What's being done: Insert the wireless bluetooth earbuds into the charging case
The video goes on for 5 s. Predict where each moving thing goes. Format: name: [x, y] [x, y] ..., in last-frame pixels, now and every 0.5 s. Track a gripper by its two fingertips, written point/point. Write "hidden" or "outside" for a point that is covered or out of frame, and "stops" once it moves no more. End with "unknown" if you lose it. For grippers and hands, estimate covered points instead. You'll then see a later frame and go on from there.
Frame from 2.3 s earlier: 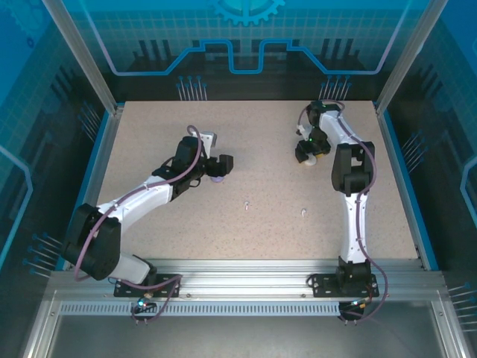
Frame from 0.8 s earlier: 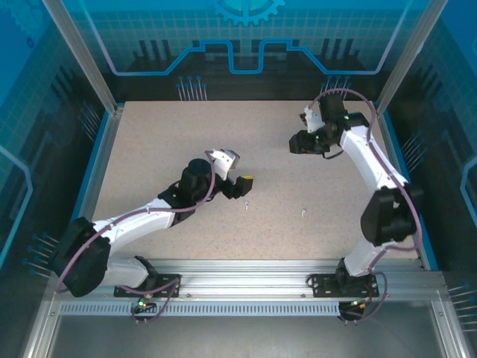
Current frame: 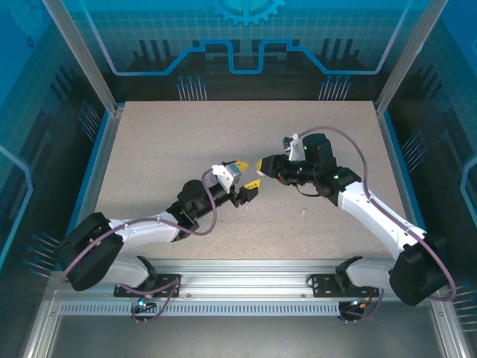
white charging case: [261, 170] [257, 169] [253, 167] [251, 166] [251, 163] [252, 172] [253, 175] [253, 175] [253, 176] [257, 178] [258, 187]
robot's left gripper: [248, 166]/[260, 180] [247, 162]/[258, 173] [249, 162]/[258, 171] [252, 164]/[257, 169] [249, 165]/[253, 169] [250, 172]/[253, 177] [251, 176]/[254, 180] [251, 176]/[254, 181] [251, 177]/[253, 182] [245, 176]/[254, 192] [242, 185]/[251, 203]
robot's right gripper: [258, 167]/[265, 171] [256, 165]/[261, 169] [253, 165]/[258, 169] [251, 166]/[256, 170] [260, 164]/[271, 163] [271, 170]/[275, 153] [267, 176]/[265, 160] [259, 178]/[256, 167] [257, 179]/[255, 174] [260, 179]/[260, 175] [266, 188]/[265, 184]

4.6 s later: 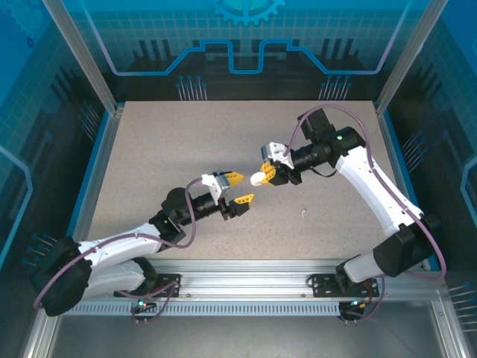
white charging case: [258, 179] [259, 189] hidden hidden hidden [255, 195] [256, 195] [256, 194] [256, 192] [254, 190] [246, 184]
robot's left gripper: [244, 178]/[253, 195] [242, 187]/[250, 204] [247, 187]/[254, 202] [251, 188]/[256, 201] [251, 188]/[256, 201] [253, 194]/[255, 200] stops
robot's right gripper: [263, 180]/[262, 176] [265, 189]/[265, 186] [260, 197]/[259, 193] [258, 198]/[257, 194] [260, 197]/[259, 193] [260, 196]/[259, 192] [271, 198]/[271, 183] [265, 196]/[265, 181] [262, 196]/[262, 183] [261, 193]/[261, 181] [264, 180]/[266, 168]

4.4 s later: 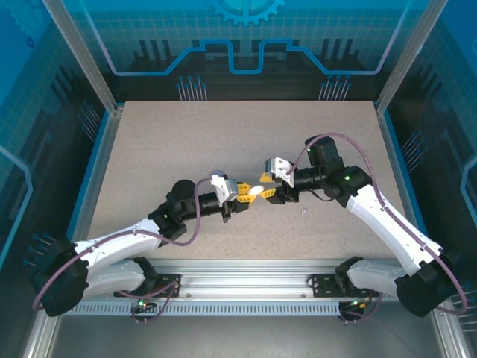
white charging case: [256, 191] [247, 185] [239, 179] [228, 173] [215, 178] [210, 180] [209, 180] [208, 181] [209, 182] [210, 183] [213, 184]
robot's left gripper: [254, 191]/[255, 196] [253, 190]/[255, 195] [251, 191]/[253, 196] [225, 175]/[228, 179] [212, 181]/[215, 185] [208, 183]/[212, 186] [207, 184]/[210, 187] [206, 184]/[210, 187] [206, 184]/[209, 187] [206, 185]/[210, 188] [211, 189]/[215, 192]
robot's right gripper: [261, 194]/[262, 182] [263, 184]/[265, 172] [267, 178]/[270, 166] [274, 177]/[281, 170] [270, 194]/[280, 194] [257, 202]/[267, 201] [245, 201]/[252, 201] [244, 204]/[250, 204] [245, 205]/[250, 205] [246, 204]/[249, 204] [251, 200]/[254, 200]

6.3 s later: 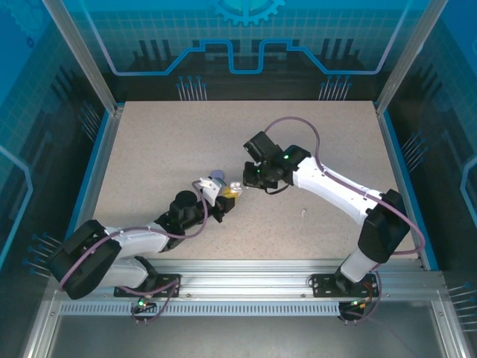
white earbud: [247, 186] [239, 186] stops
robot's right gripper: [248, 182]/[251, 182] [241, 182]/[244, 182] [242, 178]/[244, 178] [240, 175]/[242, 175] [239, 175]/[241, 176] [239, 177]/[242, 178] [239, 178]/[241, 178] [238, 178]/[240, 178] [238, 179]/[241, 179] [238, 181]/[240, 180] [238, 184]/[240, 182]

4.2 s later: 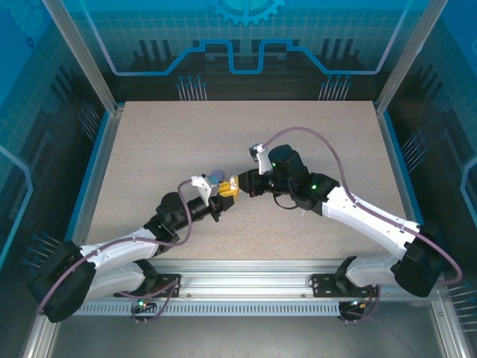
robot's right gripper: [238, 180]/[240, 179] [238, 181]/[240, 180] [238, 185]/[241, 182] [240, 185]/[247, 180] [240, 185]/[246, 180] [242, 180]/[246, 176] [237, 180]/[241, 176] [236, 180]/[240, 177] [238, 179]/[241, 176] [239, 183]/[242, 180] [286, 184]/[291, 184]

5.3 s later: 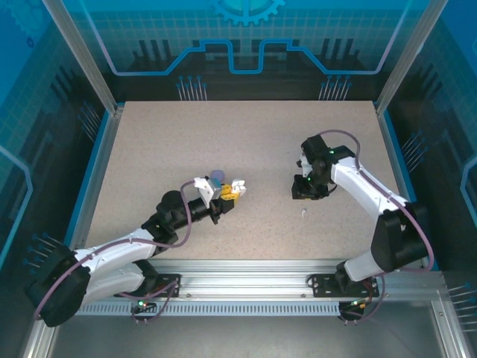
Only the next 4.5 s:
white charging case: [238, 187] [239, 189] [239, 189] [239, 189] [242, 192] [246, 196] [252, 198] [260, 194] [265, 189] [267, 185]
white earbud: [240, 190] [240, 192] [241, 192] [241, 192] [244, 195] [247, 198] [252, 200] [261, 196] [266, 190] [268, 187]
white earbud: [303, 213] [303, 213] [303, 213] [303, 213] [301, 209] [298, 204] [295, 199] [290, 191] [279, 185] [274, 181]
robot's left gripper: [236, 190]/[238, 194] [236, 192]/[239, 196] [237, 192]/[239, 196] [237, 192]/[239, 196] [237, 192]/[239, 196] [240, 195]/[242, 199] [249, 202]/[251, 205] [258, 196]/[260, 199] [262, 191]/[265, 194] [265, 187]/[268, 190]
robot's right gripper: [296, 198]/[302, 198] [302, 206]/[308, 206] [302, 211]/[308, 211] [301, 212]/[307, 212] [302, 212]/[305, 212] [299, 206]/[302, 207] [295, 195]/[298, 195] [291, 187]/[294, 188] [281, 182]/[283, 183] [275, 176]/[278, 177]

